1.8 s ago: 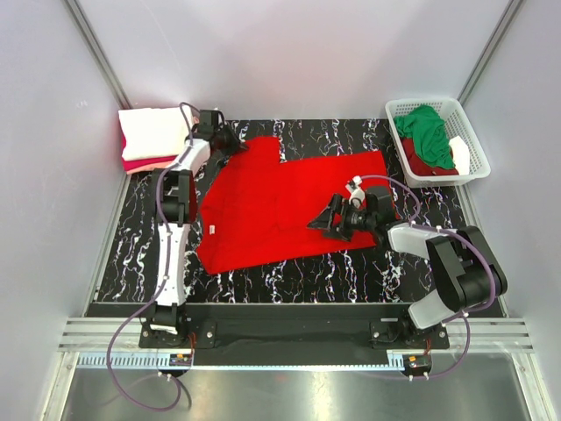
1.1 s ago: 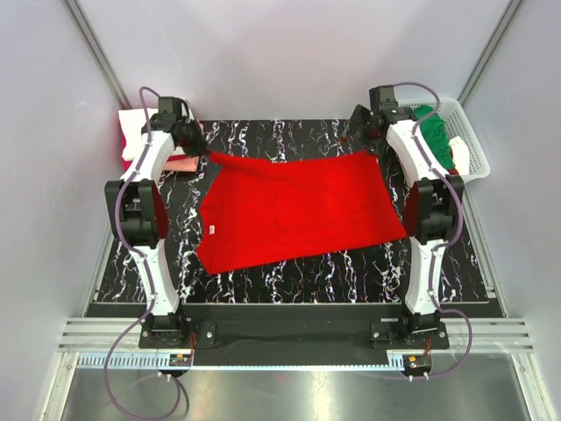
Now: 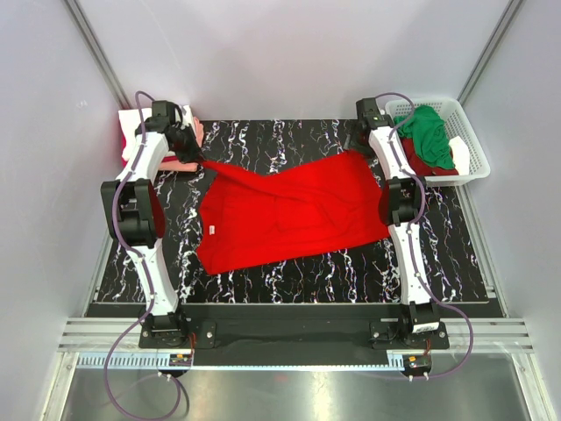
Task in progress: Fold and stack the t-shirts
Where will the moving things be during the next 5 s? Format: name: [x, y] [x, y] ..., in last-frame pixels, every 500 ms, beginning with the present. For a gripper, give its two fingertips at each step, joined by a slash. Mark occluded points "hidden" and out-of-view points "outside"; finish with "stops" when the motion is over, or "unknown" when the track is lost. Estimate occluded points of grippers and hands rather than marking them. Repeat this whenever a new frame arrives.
red t-shirt: [295, 211] [295, 211] [295, 211] [296, 199] [303, 197] [305, 202] [305, 213] [303, 214] [304, 213] [308, 207] [251, 223]
robot's left gripper: [205, 159]/[205, 159] [206, 159]/[206, 159] [209, 160]/[209, 160] [221, 138]/[221, 138] [241, 147]/[241, 147] [230, 163]/[230, 163] [226, 192]/[226, 192] [222, 233]/[236, 231] [227, 230]/[242, 225] [241, 216]/[253, 211] [255, 142]/[275, 130]
robot's right gripper: [349, 153]/[364, 157] [353, 149]/[366, 153] [356, 151]/[356, 151] [376, 138]/[376, 138] [380, 137]/[380, 137] [391, 148]/[391, 148] [396, 167]/[396, 167] [382, 163]/[404, 177] [361, 169]/[380, 179] [354, 198]/[367, 207] [232, 249]/[257, 251]

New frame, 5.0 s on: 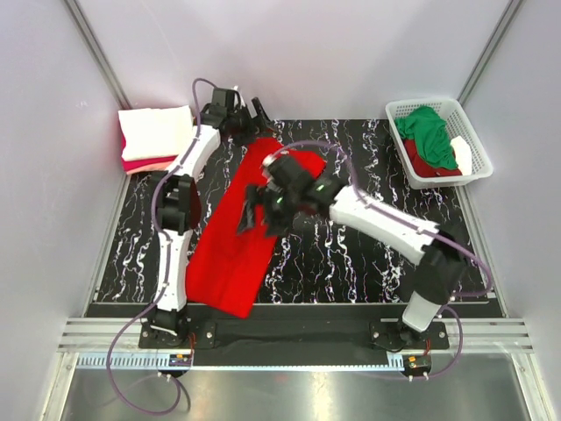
red t-shirt: [245, 225] [245, 225] [245, 225] [257, 210] [265, 196] [266, 196] [266, 196] [270, 198] [278, 203] stops
robot's left gripper: [256, 140]/[275, 128] [219, 156]/[243, 144] [206, 214]/[233, 206] [197, 239]/[225, 230] [201, 243]/[228, 234] [211, 245]/[236, 233] [212, 260]/[235, 247] [219, 265]/[230, 258] [224, 273]/[241, 263] [236, 280]/[253, 271] [251, 284]/[264, 277]
robot's right gripper: [240, 231]/[265, 235] [296, 197]/[317, 204] [313, 174]/[324, 181] [311, 159]/[311, 159] [303, 127]/[319, 138] [301, 196]/[320, 207] [286, 257]/[296, 261] [289, 263]/[289, 263] [312, 264]/[322, 268] [320, 278]/[337, 284] [324, 282]/[332, 285]

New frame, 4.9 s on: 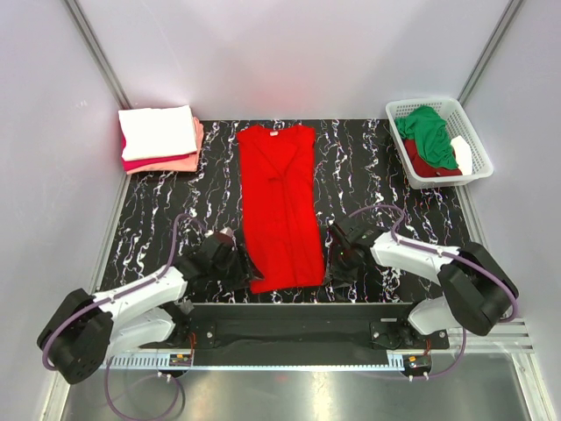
red t-shirt: [280, 207] [280, 207] [280, 208] [279, 206] [279, 191] [279, 191] [273, 208] stops
robot's left gripper: [249, 283]/[262, 277] [257, 285]/[260, 283] [256, 287]/[256, 287] [257, 277]/[257, 276] [262, 238]/[262, 238] [256, 224]/[256, 223] [236, 294]/[239, 292] [239, 286]/[246, 282] [248, 269]/[251, 267] [247, 271]/[251, 269] [244, 275]/[248, 272]
robot's right gripper: [324, 282]/[333, 285] [326, 282]/[328, 282] [327, 279]/[327, 279] [326, 273]/[326, 273] [322, 222]/[322, 222] [328, 216]/[328, 216] [312, 266]/[328, 271] [300, 241]/[312, 245] [308, 244]/[308, 244] [304, 276]/[321, 281] [297, 270]/[305, 273]

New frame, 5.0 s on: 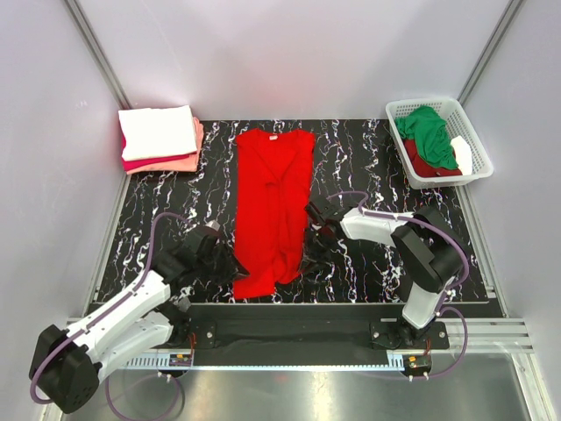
robot's left gripper: [244, 275]/[248, 273] [243, 278]/[247, 275] [243, 278]/[247, 276] [245, 275]/[249, 273] [246, 275]/[250, 273] [246, 275]/[250, 273] [235, 284]/[245, 278] [226, 294]/[240, 287] [235, 290]/[246, 283] [241, 288]/[241, 288] [246, 269]/[246, 269]
robot's right gripper: [298, 271]/[303, 272] [304, 270]/[304, 270] [330, 266]/[330, 266] [335, 253]/[335, 253] [286, 275]/[286, 275] [262, 287]/[285, 273] [308, 287]/[330, 287] [300, 295]/[316, 297] [306, 294]/[306, 294] [307, 290]/[307, 290] [312, 273]/[312, 273]

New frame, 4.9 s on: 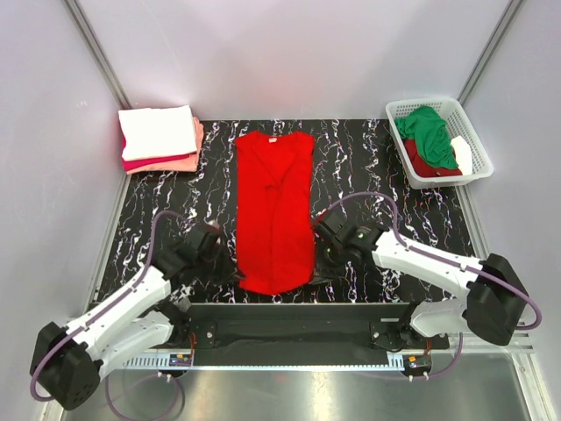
red t-shirt: [274, 210] [274, 190] [274, 185] stops
robot's left gripper: [244, 277]/[244, 277] [251, 232]/[251, 232] [238, 196]/[238, 196] [241, 190]/[241, 190] [223, 162]/[238, 150] [235, 192]/[245, 187] [252, 202]/[260, 200] [252, 161]/[263, 158] [220, 200]/[231, 197] [222, 224]/[231, 221] [226, 243]/[237, 238]
robot's right gripper: [312, 281]/[312, 281] [313, 230]/[313, 230] [309, 195]/[309, 195] [308, 184]/[308, 184] [306, 155]/[327, 164] [310, 199]/[327, 208] [312, 218]/[326, 226] [309, 215]/[321, 222] [310, 213]/[324, 223] [306, 221]/[315, 227] [309, 226]/[309, 226]

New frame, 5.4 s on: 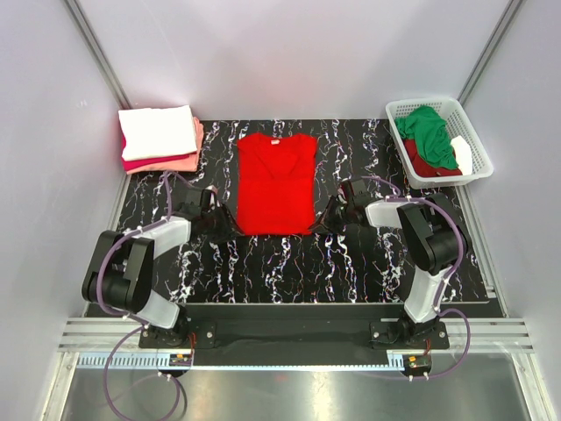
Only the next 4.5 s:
red t-shirt: [276, 185] [277, 186] [279, 201] [287, 215] [294, 228] [295, 226] [295, 212] stops
robot's left gripper: [233, 237]/[242, 233] [241, 233]/[241, 233] [246, 249]/[246, 249] [244, 265]/[244, 265] [251, 234]/[251, 234] [251, 211]/[251, 211] [257, 171]/[266, 167] [242, 190]/[259, 183] [246, 201]/[261, 196] [260, 201]/[266, 197]
robot's right gripper: [310, 230]/[310, 230] [311, 231]/[311, 231] [322, 238]/[322, 238] [337, 264]/[337, 264] [338, 232]/[338, 232] [341, 215]/[341, 215] [324, 167]/[336, 177] [337, 187]/[356, 200] [323, 251]/[341, 263] [319, 245]/[336, 255]

